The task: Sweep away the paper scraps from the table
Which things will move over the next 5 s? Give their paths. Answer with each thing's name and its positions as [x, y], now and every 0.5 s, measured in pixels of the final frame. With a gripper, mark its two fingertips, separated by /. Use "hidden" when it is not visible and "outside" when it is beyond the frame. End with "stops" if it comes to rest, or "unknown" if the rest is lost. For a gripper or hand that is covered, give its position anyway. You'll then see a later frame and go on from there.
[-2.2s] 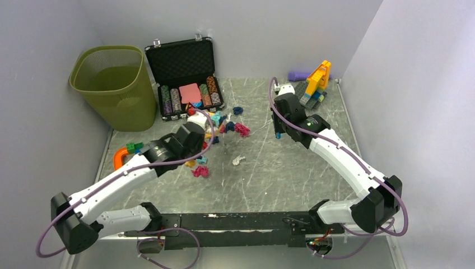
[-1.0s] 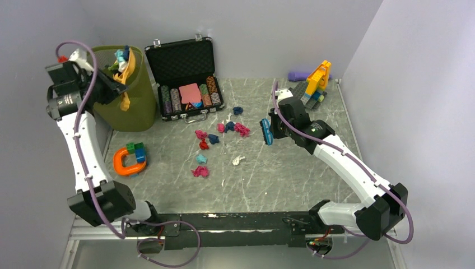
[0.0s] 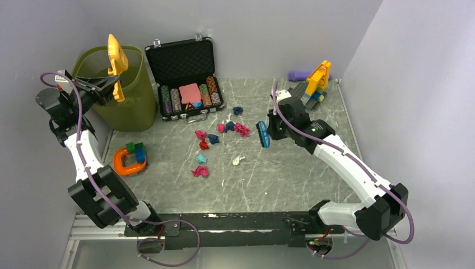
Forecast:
orange slotted scoop: [117, 65] [120, 57] [132, 72] [148, 103] [156, 114] [159, 117] [161, 119] [164, 122] [171, 128] [201, 149] [210, 156]
blue hand brush: [266, 133] [221, 150] [206, 155] [216, 146] [211, 134] [215, 131] [217, 141] [222, 146] [242, 137] [258, 116] [262, 117]
pink paper scrap: [200, 172] [200, 172] [206, 170] [214, 167] [214, 167] [214, 167] [214, 167] [226, 158] [246, 143] stops
white paper scrap: [238, 161] [238, 161] [238, 161] [238, 161] [238, 161] [238, 161] [238, 161] [242, 157] [249, 152] stops
light blue paper scrap: [202, 159] [202, 159] [210, 156] [223, 150] [230, 144] [231, 145] [232, 147] [234, 145] [237, 143] stops
pink paper scrap: [200, 135] [200, 135] [200, 135] [200, 135] [203, 135] [222, 133] [234, 136] stops
red paper scrap: [204, 145] [204, 145] [208, 141] [213, 136] [214, 136] [220, 139] [227, 141] stops
dark blue paper scrap: [213, 139] hidden hidden hidden [221, 133] [227, 132] [238, 133] hidden hidden [242, 132] [242, 132]
large pink paper scrap: [242, 130] hidden hidden [242, 130] [242, 130] [242, 130] [248, 128] [251, 127] stops
robot's left gripper: [120, 79]/[119, 77] [117, 72]/[117, 69] [140, 85]/[141, 84] [146, 119]/[148, 118] [154, 130]/[156, 130] [156, 133]/[158, 132] [158, 135]/[161, 134] [159, 135]/[161, 134] [166, 141]/[168, 141] [194, 159]/[197, 160] [198, 164]/[200, 165]
robot's right gripper: [268, 131]/[269, 130] [219, 146]/[220, 146] [196, 157]/[196, 157] [227, 137]/[228, 137] [209, 126]/[210, 126] [218, 124]/[219, 124] [225, 127]/[226, 127] [212, 160]/[213, 160] [244, 130]/[244, 129] [260, 111]/[260, 111] [262, 111]/[263, 111]

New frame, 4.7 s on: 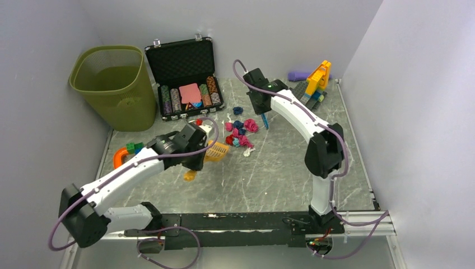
orange slotted scoop: [209, 158] [210, 155] [214, 153] [216, 153] [219, 153] [220, 153] [215, 146] [192, 125] [156, 90] [132, 76] [127, 71]
blue hand brush: [263, 117] [261, 116] [244, 125] [234, 131] [236, 132] [240, 126] [256, 119] [264, 125] [266, 126] stops
pink paper scrap: [245, 142] [245, 142] [243, 146] [240, 149] [242, 152] [242, 152] [237, 150] stops
light blue paper scrap: [236, 142] [236, 142] [233, 146] [230, 150] [228, 151] hidden [218, 140] [195, 116] [160, 79] [130, 70] hidden
pink paper scrap: [236, 134] [236, 134] [231, 140] [229, 145] [229, 147] [229, 145] [222, 138] [194, 115] [155, 81] [122, 75] hidden
red paper scrap: [229, 140] [229, 140] [226, 145] [223, 149] hidden hidden hidden hidden hidden hidden hidden
dark blue paper scrap: [242, 132] [242, 132] [236, 134] [232, 138] [233, 142] [231, 140] [222, 134] [197, 108] [156, 71] [123, 66] hidden
small pink paper scrap: [229, 126] [229, 126] hidden hidden hidden hidden hidden [215, 132] stops
large pink paper scrap: [251, 126] [251, 126] [241, 135] [234, 143] [234, 143] [237, 141] [229, 134] [203, 108] [164, 69] [131, 56] hidden
thin white paper scrap: [227, 119] [227, 119] hidden hidden hidden hidden hidden [253, 127] stops
robot's left gripper: [199, 165]/[201, 166] [199, 161]/[201, 162] [205, 158]/[207, 160] [207, 157]/[209, 158] [210, 162]/[212, 163] [212, 158]/[215, 160] [206, 156]/[209, 157] [187, 135]/[190, 136] [146, 100]/[149, 100] [127, 85]/[129, 84] [131, 88]/[130, 85]
robot's right gripper: [263, 111]/[264, 111] [258, 110]/[259, 110] [243, 119]/[243, 118] [229, 130]/[229, 130] [233, 132]/[234, 132] [241, 121]/[242, 121] [261, 112]/[262, 112] [268, 122]/[269, 122] [267, 121]/[268, 121] stops

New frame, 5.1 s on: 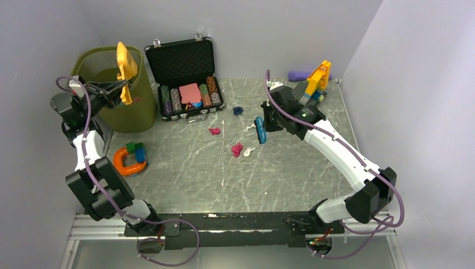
orange slotted scoop: [126, 70] [140, 81] [154, 91] [166, 116] [173, 122] [177, 123] [183, 126] [195, 136] [193, 136] [193, 136] [200, 144]
blue hand brush: [263, 129] [237, 126] [212, 123] [225, 125] [240, 103] [245, 113] [250, 116] [259, 94] [252, 112] [247, 124] [264, 114]
small pink paper scrap: [215, 132] [215, 132] [215, 132] [222, 134] [236, 140] stops
dark blue paper scrap: [237, 111] hidden hidden hidden [237, 111] [244, 118] [247, 120] [247, 120] [246, 121] [241, 130] [240, 132]
robot's left gripper: [129, 84]/[128, 81] [136, 72]/[136, 70] [154, 109]/[156, 108] [164, 130]/[167, 130] [170, 136]/[172, 135] [172, 135]/[175, 135] [178, 138]/[181, 138] [187, 148]/[189, 148] [184, 147]/[187, 148] [184, 147]/[186, 147] [190, 154]/[193, 154]
robot's right gripper: [265, 125]/[266, 125] [249, 121]/[250, 121] [218, 118]/[218, 118] [232, 120]/[233, 120] [247, 99]/[247, 99] [245, 108]/[246, 108] [259, 113]/[259, 114] [263, 90]/[263, 90] [248, 109]/[248, 109] [240, 121]/[241, 120] [262, 112]/[263, 111]

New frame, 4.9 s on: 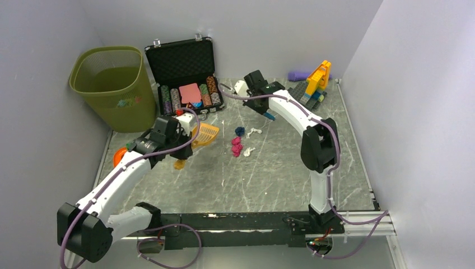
orange slotted scoop: [199, 142] [207, 157] [210, 165] [216, 163] [219, 162] [221, 163] [223, 166] [226, 165] [222, 156] [197, 127] [143, 79]
blue hand brush: [265, 112] [255, 123] [247, 120] [244, 119] [242, 127] [247, 133] [253, 138] [240, 143] [249, 128] [273, 99] [268, 107]
pink paper scrap: [237, 150] [237, 150] [237, 150] [236, 151] [234, 155] [235, 157] [236, 159] [233, 161] [228, 151] [202, 120] [143, 72]
white paper scrap: [249, 152] [249, 152] [249, 152] [249, 152] [249, 152] [249, 152] [247, 153] [240, 158] [234, 147] [206, 115] [149, 63]
small pink paper scrap: [236, 140] [236, 141] [234, 142] [232, 144] [228, 151] [227, 155] [228, 158] [229, 160] [224, 151] [197, 118] [137, 72]
dark blue paper scrap: [240, 132] [238, 132] [233, 133] [233, 133] hidden hidden hidden hidden hidden [214, 143] [214, 143]
thin white paper scrap: [254, 132] [252, 132] [244, 136] [243, 139] [239, 147] [237, 151] [236, 152] hidden hidden [200, 111] [139, 64]
robot's left gripper: [189, 152]/[192, 153] [195, 167]/[197, 168] [198, 173]/[200, 174] [206, 170]/[208, 171] [208, 168]/[210, 169] [210, 171]/[212, 172] [211, 173]/[213, 174] [215, 173]/[217, 174] [216, 170]/[218, 172] [188, 139]/[191, 140] [140, 92]/[143, 91]
robot's right gripper: [261, 111]/[261, 110] [249, 123]/[250, 123] [249, 112]/[249, 112] [238, 123]/[238, 123] [233, 134]/[233, 134] [253, 120]/[254, 120] [249, 135]/[250, 135] [236, 138]/[237, 137] [247, 125]/[248, 124] [276, 98]/[277, 98] [271, 105]/[272, 105]

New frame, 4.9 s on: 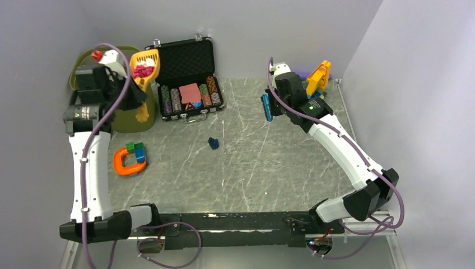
orange slotted scoop: [145, 80] [129, 75] [133, 65] [184, 96] [198, 154] [201, 162] [202, 162] [204, 157] [192, 129] [148, 77] [126, 68]
blue hand brush: [268, 107] [266, 111] [264, 111] [251, 122] [240, 121] [223, 125] [215, 135] [218, 127] [241, 105] [252, 101] [253, 102]
pink paper scrap: [146, 71] [122, 79] hidden hidden hidden hidden hidden hidden hidden hidden hidden
small pink paper scrap: [139, 71] [120, 76] hidden hidden hidden hidden hidden hidden hidden hidden hidden
dark blue paper scrap: [214, 143] [214, 143] [214, 143] [214, 143] [214, 143] [214, 143] [210, 150] [209, 150] [195, 121] [146, 70] hidden
thin white paper scrap: [141, 63] [120, 73] hidden hidden hidden hidden hidden hidden hidden hidden hidden
robot's left gripper: [144, 96]/[147, 95] [134, 89]/[133, 86] [137, 82]/[136, 80] [180, 114]/[182, 113] [189, 166]/[191, 167] [190, 173]/[192, 174] [192, 169]/[194, 170] [194, 168]/[196, 170] [187, 151]/[190, 151] [144, 84]/[147, 83] [133, 85]/[132, 83]
robot's right gripper: [271, 105]/[272, 104] [270, 108]/[270, 108] [266, 109]/[267, 108] [253, 119]/[254, 118] [241, 117]/[242, 116] [220, 118]/[221, 117] [215, 130]/[215, 130] [223, 122]/[223, 122] [254, 98]/[255, 98] [259, 101]/[260, 101] [260, 102]/[261, 102]

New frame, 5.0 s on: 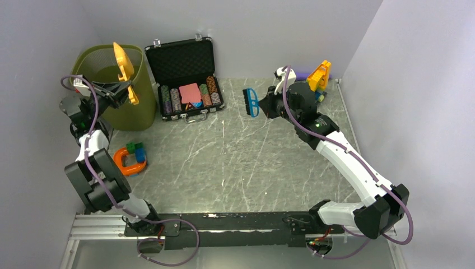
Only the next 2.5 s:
orange slotted scoop: [125, 69] [139, 60] [208, 128] [211, 143] [211, 149] [211, 149]
blue hand brush: [253, 102] [252, 103] [257, 137] [260, 137] [258, 138] [256, 139]
robot's left gripper: [133, 84]/[132, 82] [142, 78]/[142, 77] [202, 140]/[205, 139] [206, 155]/[208, 156] [186, 138]/[208, 140] [164, 140]/[187, 139]
robot's right gripper: [260, 102]/[261, 102] [259, 102]/[260, 102] [262, 133]/[263, 133] [271, 133]/[271, 134] [276, 111]/[290, 114] [288, 119]/[305, 117]

